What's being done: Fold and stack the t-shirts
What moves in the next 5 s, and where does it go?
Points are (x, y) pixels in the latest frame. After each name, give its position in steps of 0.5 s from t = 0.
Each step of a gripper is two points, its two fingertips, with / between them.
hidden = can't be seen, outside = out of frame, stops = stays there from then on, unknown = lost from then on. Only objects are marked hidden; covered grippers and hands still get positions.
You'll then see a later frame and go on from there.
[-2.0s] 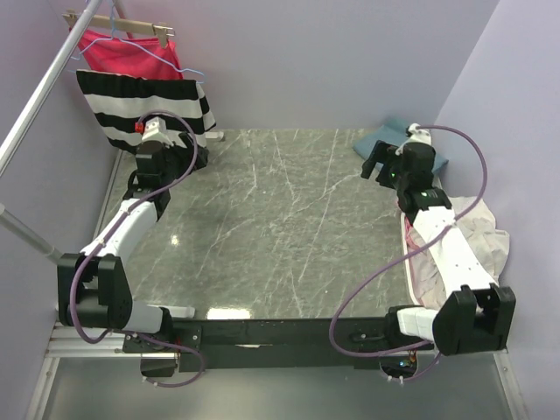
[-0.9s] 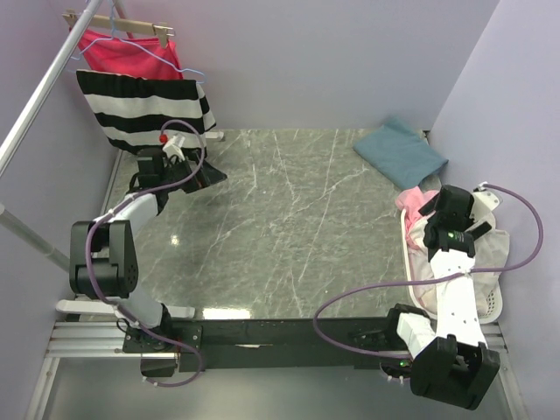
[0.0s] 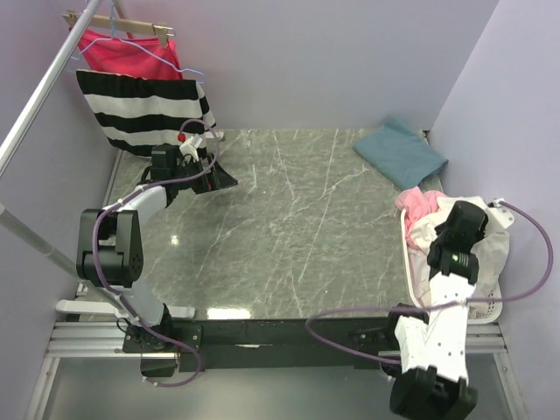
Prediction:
white t-shirt with red Coca-Cola print: (461, 240) (461, 240) (454, 231) (410, 205) (325, 260) (304, 218) (296, 188) (301, 184) (297, 189) (282, 196) (285, 210)
robot's left gripper: (221, 186)/(237, 182) (224, 183)/(239, 179) (226, 188)/(241, 184) (225, 183)/(240, 179) (205, 170)/(222, 166) (223, 179)/(243, 175) (258, 211)/(281, 213) (281, 214)/(306, 220) (277, 211)/(277, 211) (207, 163)/(210, 163) (216, 201)/(216, 201)
robot's right gripper: (456, 228)/(456, 228) (454, 230)/(470, 257) (460, 241)/(460, 241) (425, 156)/(425, 156) (354, 183)/(354, 183) (300, 136)/(300, 136) (314, 114)/(314, 114) (332, 135)/(332, 135) (343, 153)/(343, 153) (357, 175)/(357, 175) (342, 170)/(345, 171)

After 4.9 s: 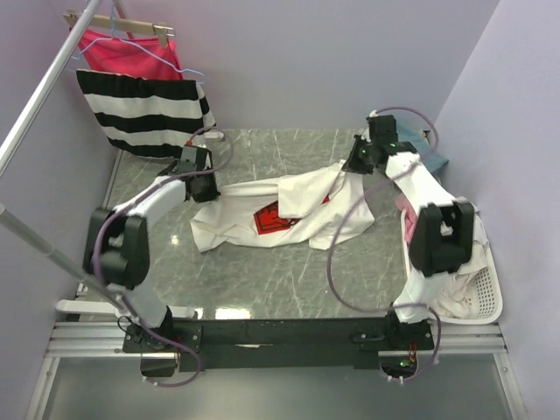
white t-shirt with red Coca-Cola print: (285, 210) (283, 211) (283, 211) (283, 211) (284, 210) (286, 205) (297, 207) stops
robot's left gripper: (216, 197)/(216, 197) (208, 177)/(231, 169) (213, 202)/(237, 194) (214, 212)/(239, 203) (226, 209)/(227, 209) (218, 190)/(218, 190) (208, 191)/(232, 183) (237, 199)/(261, 197) (229, 201)/(255, 200) (221, 203)/(247, 204) (232, 209)/(238, 209)
robot's right gripper: (345, 169)/(345, 169) (340, 164)/(357, 170) (307, 178)/(322, 182) (313, 194)/(328, 198) (309, 179)/(309, 179) (320, 155)/(320, 155) (325, 154)/(325, 154) (320, 164)/(320, 164) stops

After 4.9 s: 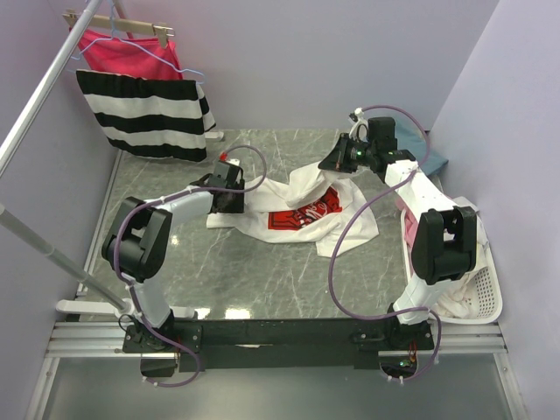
white t-shirt with red Coca-Cola print: (300, 207) (300, 207) (297, 207) (286, 201) (273, 205) (256, 252) (255, 245) (255, 242) (255, 242) (255, 242) (262, 240)
robot's left gripper: (228, 209)/(241, 209) (235, 203)/(235, 203) (225, 176)/(225, 176) (198, 158)/(198, 158) (120, 161)/(120, 161) (156, 155)/(156, 155) (180, 175)/(180, 175) (170, 174)/(170, 174) stops
robot's right gripper: (320, 166)/(320, 166) (320, 166)/(320, 166) (328, 167)/(328, 167) (340, 159)/(340, 159) (393, 194)/(393, 194) (362, 156)/(362, 156) (316, 173)/(316, 173) (319, 165)/(328, 169) (312, 178)/(320, 183) (308, 191)/(308, 191) (347, 171)/(347, 171)

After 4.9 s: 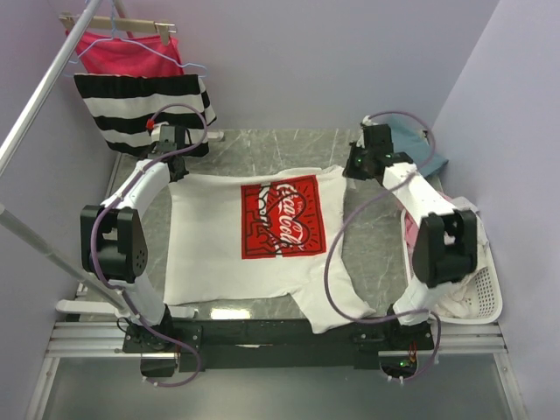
white t-shirt with red Coca-Cola print: (262, 240) (262, 240) (261, 240) (261, 240) (261, 240) (261, 239) (264, 233) (269, 220) (269, 222) (268, 229) (268, 232)
robot's left gripper: (171, 177)/(171, 177) (175, 180)/(175, 180) (177, 181)/(177, 181) (178, 181)/(178, 181) (179, 181)/(179, 181) (178, 181)/(178, 181) (174, 165)/(174, 165) (181, 152)/(181, 152) (184, 173)/(184, 173) (179, 177)/(179, 177) (171, 197)/(171, 197)
robot's right gripper: (345, 174)/(345, 174) (302, 187)/(302, 187) (294, 199)/(302, 199) (331, 176)/(339, 180) (328, 188)/(336, 194) (329, 187)/(329, 187) (362, 128)/(362, 128) (349, 121)/(349, 121) (331, 142)/(331, 142) (347, 175)/(347, 175) (365, 189)/(365, 189)

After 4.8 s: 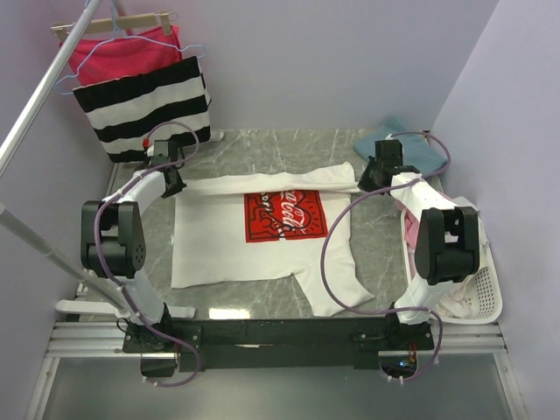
white t-shirt with red Coca-Cola print: (268, 232) (268, 233) (268, 234) (268, 234) (273, 233) (279, 231) (281, 229) (281, 229) (281, 229) (273, 226) (266, 223)
robot's left gripper: (173, 192)/(173, 192) (166, 210)/(176, 206) (172, 179)/(184, 173) (190, 189)/(200, 183) (195, 186)/(195, 186) (178, 186)/(178, 186) (185, 185)/(187, 184) (233, 182)/(239, 181) (238, 190)/(245, 188) (236, 193)/(244, 192) (233, 192)/(242, 190)
robot's right gripper: (363, 187)/(363, 187) (361, 197)/(370, 202) (353, 167)/(365, 173) (342, 165)/(352, 170) (355, 168)/(355, 168) (375, 160)/(375, 160) (355, 146)/(363, 155) (350, 177)/(364, 186) (350, 214)/(363, 224) (334, 201)/(334, 201) (278, 211)/(293, 210)

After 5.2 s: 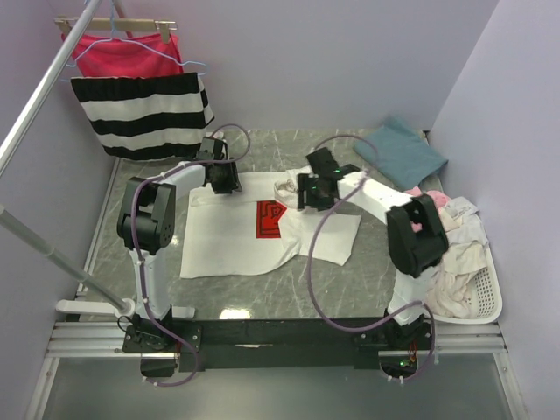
white t-shirt with red Coca-Cola print: (264, 222) (264, 222) (264, 222) (263, 224) (270, 231) (273, 236) (271, 237) (259, 232) (251, 229) stops
robot's left gripper: (232, 192)/(241, 190) (230, 195)/(239, 192) (229, 195)/(239, 192) (229, 195)/(239, 192) (230, 195)/(239, 192) (228, 194)/(240, 192) (204, 195)/(216, 192) (193, 189)/(205, 185) (180, 187)/(191, 182) stops
robot's right gripper: (299, 209)/(317, 209) (341, 225)/(359, 231) (349, 224)/(351, 225) (354, 232)/(354, 232) (352, 291)/(352, 291) (354, 251)/(379, 269) (355, 218)/(373, 231) (342, 198)/(359, 208) (333, 207)/(346, 215) (314, 219)/(325, 226) (317, 222)/(317, 222)

